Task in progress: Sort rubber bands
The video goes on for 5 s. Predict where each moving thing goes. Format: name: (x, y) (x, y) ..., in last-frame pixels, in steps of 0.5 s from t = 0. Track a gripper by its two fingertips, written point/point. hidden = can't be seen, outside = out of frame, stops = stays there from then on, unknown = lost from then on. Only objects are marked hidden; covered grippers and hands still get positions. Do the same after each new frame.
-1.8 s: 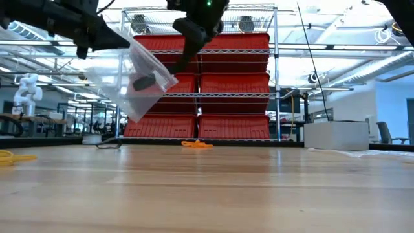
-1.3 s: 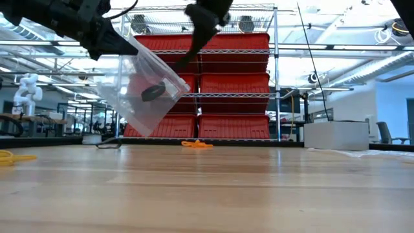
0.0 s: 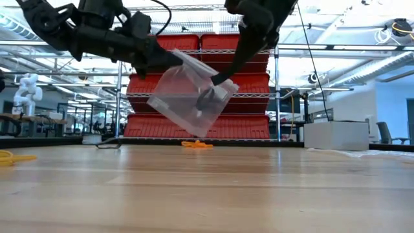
clear plastic zip bag: (193, 93) (198, 104) (199, 103) (196, 103) (197, 102) (197, 99) (193, 100) (193, 101) (191, 103) (200, 97) (188, 88)
wide black rubber band: (205, 99) (210, 109) (211, 106) (209, 107) (211, 105) (209, 104) (206, 107) (206, 110) (205, 115) (211, 110) (195, 105)
wide black rubber band: (216, 80) (215, 71) (213, 71) (210, 71) (210, 69) (214, 74) (215, 79) (211, 80) (205, 81) (204, 78) (198, 76)
robot's left gripper: (182, 63)/(182, 63) (191, 73)/(191, 73) (191, 68)/(191, 68) (191, 72)/(191, 72) (191, 70)/(191, 70) (191, 68)/(191, 68) (191, 71)/(191, 71) stops
robot's right gripper: (232, 68)/(232, 68) (230, 61)/(230, 61) (228, 69)/(228, 69) (225, 59)/(225, 59) (226, 60)/(226, 60) (228, 67)/(228, 67) (220, 74)/(220, 74) (218, 77)/(218, 77) (215, 79)/(215, 79) (208, 77)/(208, 77) (198, 75)/(198, 75)

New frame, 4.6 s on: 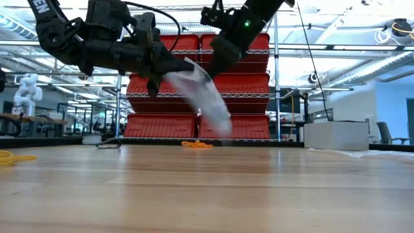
clear plastic zip bag: (202, 95) (184, 86) (165, 76) (198, 79) (198, 69) (186, 56) (182, 50) (183, 48) (190, 53) (192, 50) (189, 53)
wide black rubber band: (212, 109) (190, 103) (169, 98) (219, 91) (223, 78) (212, 63) (202, 57) (193, 58) (202, 76) (203, 75) (199, 76)
wide black rubber band: (204, 78) (196, 75) (188, 73) (213, 64) (213, 53) (204, 43) (204, 44) (210, 53) (214, 57) (216, 57) (215, 60)
robot's left gripper: (194, 69)/(194, 69) (193, 71)/(193, 71) (193, 63)/(193, 63) (190, 47)/(190, 47) (190, 45)/(190, 45) (173, 32)/(173, 32) (166, 8)/(166, 8) (167, 10)/(167, 10) (171, 32)/(169, 26) (165, 21)/(160, 13) (162, 22)/(162, 21)
robot's right gripper: (207, 78)/(207, 78) (197, 75)/(197, 75) (192, 69)/(195, 71) (203, 27)/(206, 34) (236, 51)/(238, 52) (249, 73)/(252, 76) (230, 38)/(229, 51) (218, 29)/(218, 30) (213, 25)/(213, 25) (219, 23)/(219, 23) (219, 27)/(219, 27)

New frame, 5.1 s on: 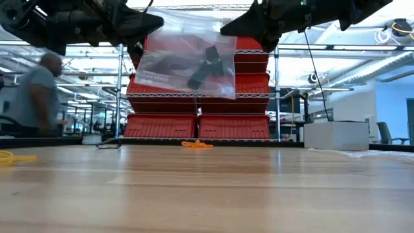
clear plastic zip bag: (189, 53) (193, 60) (179, 63) (176, 61) (168, 57) (147, 49) (131, 42) (127, 43) (127, 44) (127, 50) (132, 57)
wide black rubber band: (199, 76) (203, 83) (183, 87) (178, 84) (167, 78) (146, 69) (131, 62) (129, 63) (128, 64) (124, 70) (128, 76)
wide black rubber band: (215, 61) (216, 70) (199, 79) (194, 79) (182, 75) (158, 67) (145, 60) (143, 60) (142, 61) (139, 68) (143, 75)
wide black rubber band: (109, 144) (109, 144) (109, 144) (109, 144) (109, 144) (109, 144) (109, 144) (109, 144) (106, 139) (100, 101) (126, 20)
robot's left gripper: (163, 23)/(163, 22) (169, 32)/(169, 32) (170, 29)/(170, 29) (168, 28)/(168, 28) (154, 28)/(154, 28) (132, 22)/(132, 22) (118, 17)/(118, 17) (118, 19)/(118, 19) (118, 21)/(118, 21) (118, 25)/(118, 25) (121, 31)/(121, 31)
robot's right gripper: (220, 32)/(220, 32) (218, 34)/(218, 34) (200, 36)/(200, 36) (218, 32)/(221, 37) (226, 58)/(230, 66) (161, 103)/(170, 110) (116, 116)/(129, 123) (109, 139)/(121, 144) (108, 144)/(108, 144) (86, 90)/(86, 90) outside

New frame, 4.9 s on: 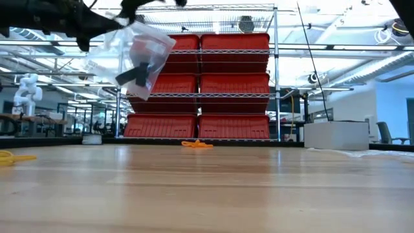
clear plastic zip bag: (131, 57) (134, 56) (137, 56) (139, 57) (140, 59) (141, 60) (142, 56) (144, 62) (140, 64) (144, 65) (144, 65)
wide black rubber band: (128, 76) (130, 76) (132, 76) (133, 78) (135, 80) (137, 80) (140, 75) (142, 82) (137, 83) (140, 85) (143, 84)
wide black rubber band: (142, 74) (144, 75) (146, 76) (147, 78) (148, 80) (151, 80) (156, 74) (155, 82) (149, 86) (154, 87) (156, 85)
wide black rubber band: (124, 20) (134, 18) (145, 17) (147, 17) (147, 19) (149, 19) (154, 19) (150, 27) (148, 33) (152, 28) (155, 29)
robot's left gripper: (120, 29)/(120, 29) (128, 33)/(128, 33) (128, 27)/(128, 27) (129, 26)/(129, 26) (132, 31)/(132, 31) (132, 31)/(132, 31) (132, 29)/(132, 29) (135, 34)/(135, 34) (135, 34)/(135, 34) (137, 39)/(137, 39) (138, 37)/(138, 37)
robot's right gripper: (124, 8)/(124, 8) (144, 1)/(144, 1) (147, 10)/(147, 10) (151, 19)/(151, 19) (147, 14)/(147, 14) (149, 11)/(149, 11) (154, 13)/(154, 13) (148, 16)/(148, 16) (145, 22)/(145, 22) (151, 16)/(151, 16) (155, 22)/(155, 22)

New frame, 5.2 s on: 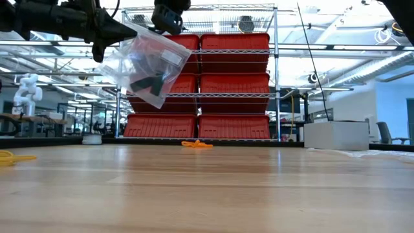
clear plastic zip bag: (144, 64) (141, 68) (144, 69) (144, 69) (144, 69) (144, 69) (144, 69) (145, 70) (147, 74) stops
wide black rubber band: (144, 83) (136, 88) (141, 89) (141, 89) (142, 89) (142, 89) (142, 89) (143, 90) (144, 95) stops
wide black rubber band: (157, 85) (149, 91) (154, 91) (155, 90) (155, 90) (156, 90) (156, 90) (156, 92) (157, 97) (157, 100) (154, 100)
wide black rubber band: (157, 30) (158, 39) (192, 96) (199, 114) (205, 133) (210, 148) (210, 147) (191, 118) (159, 58) (158, 34) (166, 42)
robot's left gripper: (138, 37)/(138, 36) (138, 39)/(139, 39) (138, 40)/(138, 40) (139, 40)/(139, 40) (139, 40)/(139, 40) (139, 40)/(139, 40) (139, 40)/(139, 40) (139, 41)/(139, 41) (142, 48)/(142, 48) stops
robot's right gripper: (156, 23)/(156, 23) (157, 31)/(157, 31) (189, 88)/(189, 88) (209, 126)/(209, 126) (205, 123)/(212, 122) (205, 136)/(210, 130) (205, 151)/(210, 145) (202, 134)/(202, 134) (158, 34)/(158, 34) (160, 28)/(160, 28) (170, 35)/(170, 35)

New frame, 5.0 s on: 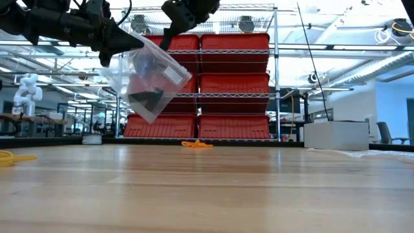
wide black rubber band: (141, 96) (146, 96) (146, 96) (146, 96) (146, 96) (146, 96) (146, 97) (148, 97) (147, 98) (152, 97) (153, 96)
wide black rubber band: (154, 100) (159, 98) (159, 98) (158, 98) (158, 98) (159, 98) (159, 99) (162, 99) (161, 99) (165, 98) (166, 97)
wide black rubber band: (166, 40) (175, 63) (201, 143) (213, 149) (213, 149) (211, 147) (164, 83) (159, 46) (159, 41) (164, 45) (167, 48)
robot's right gripper: (170, 35)/(170, 35) (176, 54)/(176, 54) (204, 137)/(204, 137) (214, 151)/(216, 151) (210, 150)/(215, 152) (212, 150)/(213, 150) (168, 70)/(168, 70) (163, 40)/(163, 40) (164, 40)/(164, 40) (173, 48)/(173, 48) (168, 47)/(168, 47)

